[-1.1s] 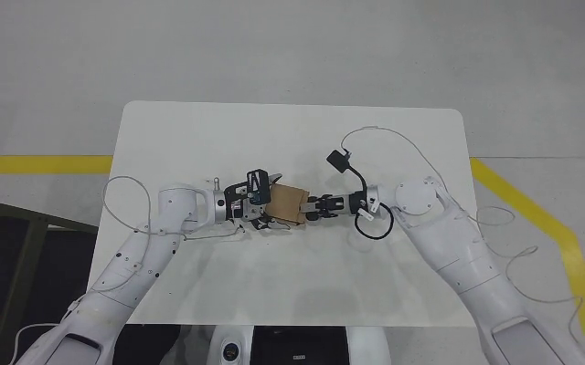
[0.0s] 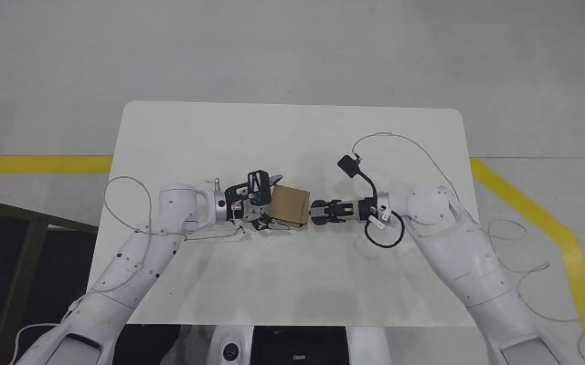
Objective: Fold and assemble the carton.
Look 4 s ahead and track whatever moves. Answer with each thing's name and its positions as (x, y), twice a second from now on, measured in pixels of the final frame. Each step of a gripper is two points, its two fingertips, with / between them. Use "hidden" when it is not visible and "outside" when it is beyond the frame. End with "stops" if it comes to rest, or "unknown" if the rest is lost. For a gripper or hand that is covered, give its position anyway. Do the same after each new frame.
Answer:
robot's left gripper: (279, 176)/(288, 230) (279, 176)/(288, 230) (280, 176)/(288, 230) (273, 174)/(281, 229) (248, 138)/(266, 191) (227, 115)/(254, 163) (207, 91)/(240, 139) (201, 86)/(236, 132) (201, 86)/(236, 132)
robot's right gripper: (309, 213)/(309, 213) (303, 215)/(303, 215) (299, 213)/(299, 213) (306, 212)/(306, 212) (327, 190)/(331, 182) (355, 183)/(372, 145) (383, 162)/(411, 123) (390, 154)/(419, 116) (390, 154)/(419, 116)

